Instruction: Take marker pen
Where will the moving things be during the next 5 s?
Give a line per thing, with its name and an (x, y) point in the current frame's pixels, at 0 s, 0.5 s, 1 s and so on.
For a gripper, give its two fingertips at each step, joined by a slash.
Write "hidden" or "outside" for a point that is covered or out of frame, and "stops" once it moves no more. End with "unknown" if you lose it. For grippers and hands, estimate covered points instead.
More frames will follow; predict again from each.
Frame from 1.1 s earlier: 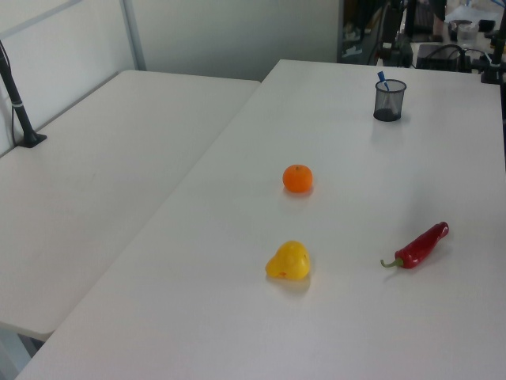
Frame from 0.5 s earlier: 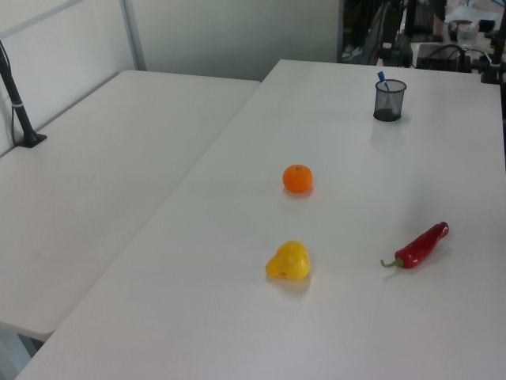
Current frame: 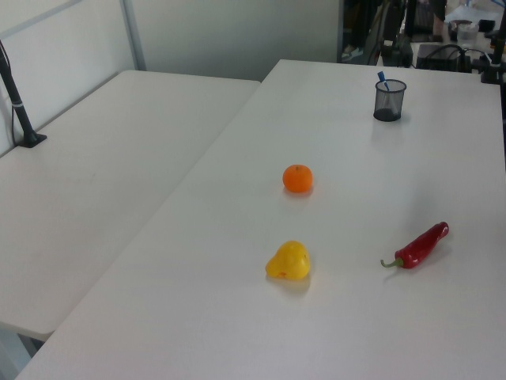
blue and white marker pen: (388, 94) (388, 94) (388, 94) (388, 94) (388, 94) (388, 94) (390, 94) (392, 95) (393, 94) (394, 81) (393, 54)
gripper: (390, 45)/(385, 57) (392, 32)/(383, 43) (387, 24)/(375, 37) (386, 26)/(371, 39) (381, 42)/(366, 55) (383, 57)/(370, 68) (384, 66)/(374, 77) (382, 74)/(375, 81) (380, 76)/(377, 79) (380, 66)/(377, 69) (382, 30)/(379, 33)

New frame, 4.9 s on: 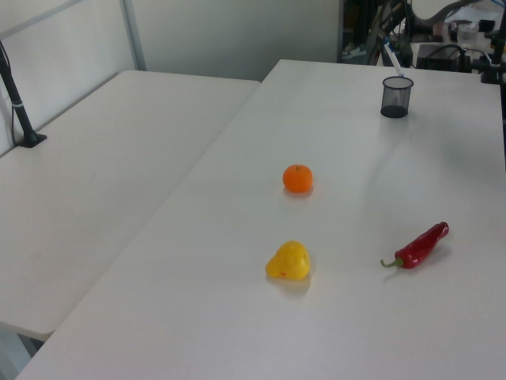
blue and white marker pen: (393, 58) (392, 45) (387, 87) (380, 132) (372, 176) (364, 197) (360, 203) (358, 208) (354, 212) stops
gripper: (381, 38)/(378, 41) (381, 22)/(377, 24) (365, 64)/(362, 66) (353, 114)/(351, 116) (344, 163)/(343, 166) (335, 185)/(334, 188) (331, 191)/(330, 195) (328, 200)/(326, 203) (328, 192)/(324, 208) (334, 156)/(328, 174) (372, 89)/(362, 104)

